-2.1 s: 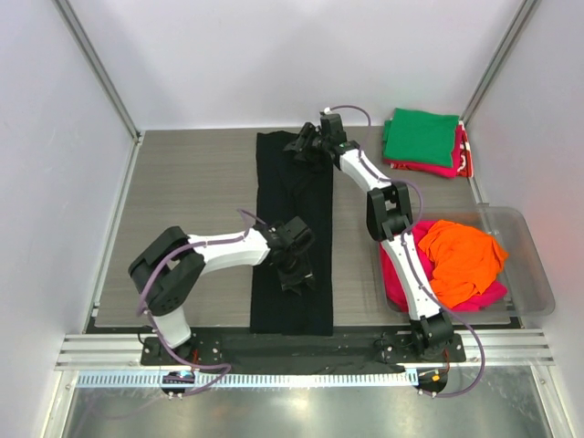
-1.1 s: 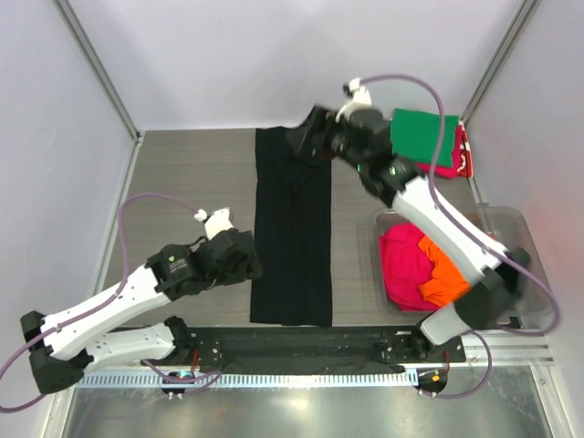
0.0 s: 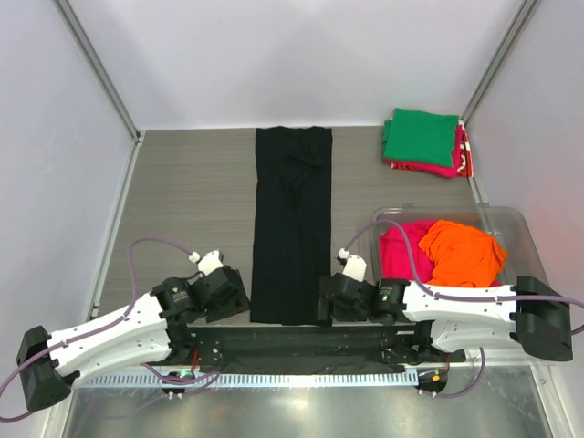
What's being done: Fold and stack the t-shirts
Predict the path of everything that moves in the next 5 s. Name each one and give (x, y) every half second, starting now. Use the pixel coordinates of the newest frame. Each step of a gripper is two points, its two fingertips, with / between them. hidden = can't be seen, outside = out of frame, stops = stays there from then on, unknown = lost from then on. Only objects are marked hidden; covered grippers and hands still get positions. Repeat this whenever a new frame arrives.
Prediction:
black t-shirt: (292, 226) (292, 226) (292, 226) (292, 224) (292, 213) (292, 197) (293, 189) stops
robot's left gripper: (228, 311)/(250, 304) (236, 316)/(255, 309) (247, 315)/(260, 311) (255, 312)/(255, 312) (256, 272)/(256, 272) (252, 221)/(252, 221) (257, 197)/(257, 197) (262, 197)/(262, 197) (260, 199)/(260, 199) (251, 186)/(266, 181) (231, 197)/(250, 192)
robot's right gripper: (315, 312)/(341, 313) (317, 313)/(336, 315) (320, 315)/(331, 316) (326, 315)/(327, 315) (324, 271)/(324, 271) (329, 214)/(329, 215) (328, 196)/(329, 196) (330, 197)/(331, 197) (327, 196)/(328, 196) (315, 175)/(332, 179) (288, 199)/(306, 199)

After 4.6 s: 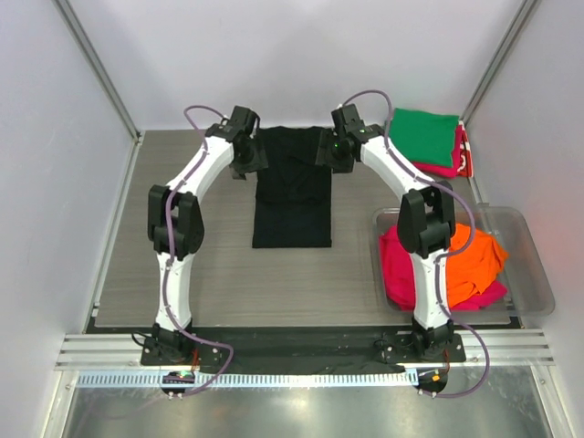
black t-shirt: (293, 188) (293, 188) (293, 188) (293, 188) (293, 188) (293, 188) (293, 188) (293, 188) (293, 188) (294, 199) (289, 216)
robot's left gripper: (248, 178)/(266, 173) (223, 214)/(242, 208) (205, 248)/(224, 242) (208, 251)/(228, 245) (231, 244)/(249, 237) (241, 241)/(256, 234) (244, 240)/(257, 234) (247, 248)/(258, 242) (256, 244)/(257, 243) (258, 243)/(258, 243) (247, 253)/(247, 253)
robot's right gripper: (315, 168)/(332, 172) (280, 209)/(297, 209) (282, 213)/(298, 212) (292, 167)/(309, 169) (320, 221)/(338, 223) (318, 242)/(334, 245) (324, 242)/(335, 245) (326, 244)/(327, 245) (325, 245)/(327, 245) (329, 251)/(330, 252) (331, 258)/(332, 258)

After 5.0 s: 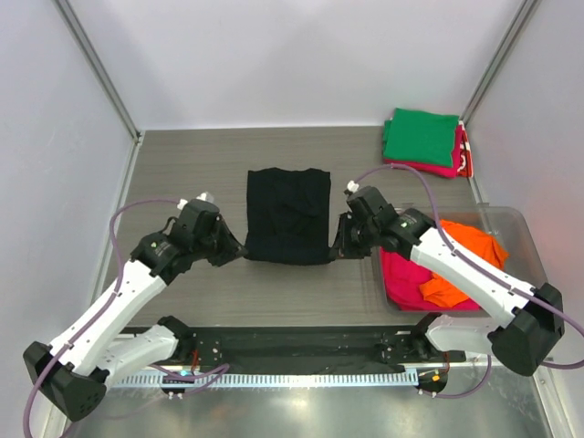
black t-shirt: (288, 217) (289, 211) (289, 205) (288, 201) (287, 200) (288, 200) (293, 202) (301, 209) stops
robot's left gripper: (246, 251)/(246, 251) (246, 215)/(246, 215) (246, 188)/(247, 188) (247, 173)/(247, 173) (232, 164)/(249, 151) (256, 200)/(274, 191) (262, 237)/(278, 231) (221, 245)/(238, 241) (201, 242)/(222, 236) (198, 255)/(219, 249) (198, 253)/(219, 247)
robot's right gripper: (331, 255)/(333, 255) (334, 211)/(336, 211) (329, 184)/(331, 184) (323, 165)/(324, 166) (319, 152)/(338, 158) (292, 195)/(306, 198) (308, 224)/(319, 227) (304, 242)/(320, 244) (323, 173)/(348, 180) (337, 189)/(362, 195) (338, 193)/(356, 198)

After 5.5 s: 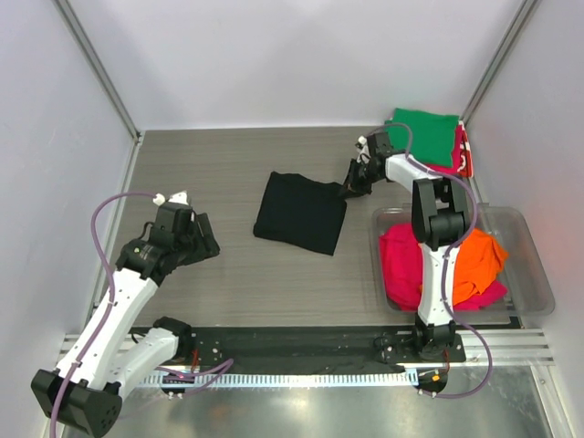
black t-shirt: (300, 213) (334, 186) (368, 160) (396, 137) (400, 125) (417, 117) (418, 122) (426, 126) (430, 133) stops
robot's left gripper: (197, 253)/(217, 247) (191, 250)/(210, 244) (189, 249)/(208, 243) (189, 249)/(207, 243) (190, 249)/(207, 244) (191, 250)/(208, 244) (191, 250)/(208, 245) (192, 251)/(208, 245) (191, 252)/(207, 246) (186, 251)/(209, 243) (180, 248)/(212, 237)
robot's right gripper: (339, 196)/(340, 197) (370, 156)/(371, 156) (398, 129)/(399, 129) (411, 104)/(412, 104) (417, 93)/(418, 93) (438, 81)/(439, 81) (437, 88)/(438, 88) (452, 92)/(453, 92) (456, 99)/(486, 106) (448, 75)/(480, 88) (417, 160)/(444, 177)

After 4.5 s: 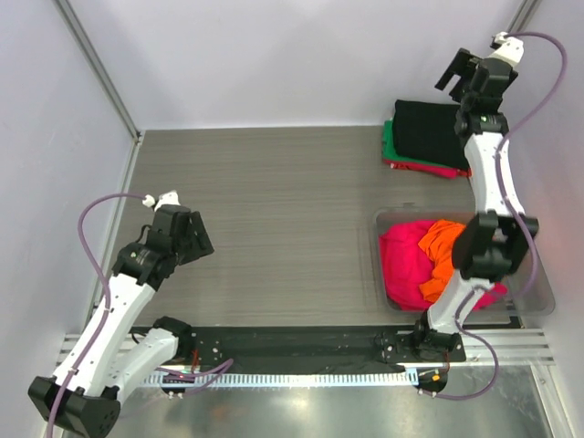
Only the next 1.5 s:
robot's left gripper: (186, 251)/(209, 243) (180, 248)/(212, 237) (172, 250)/(204, 238) (170, 250)/(201, 238)
robot's right gripper: (448, 75)/(480, 88) (417, 160)/(444, 178) (421, 206)/(445, 229) (424, 212)/(448, 236)

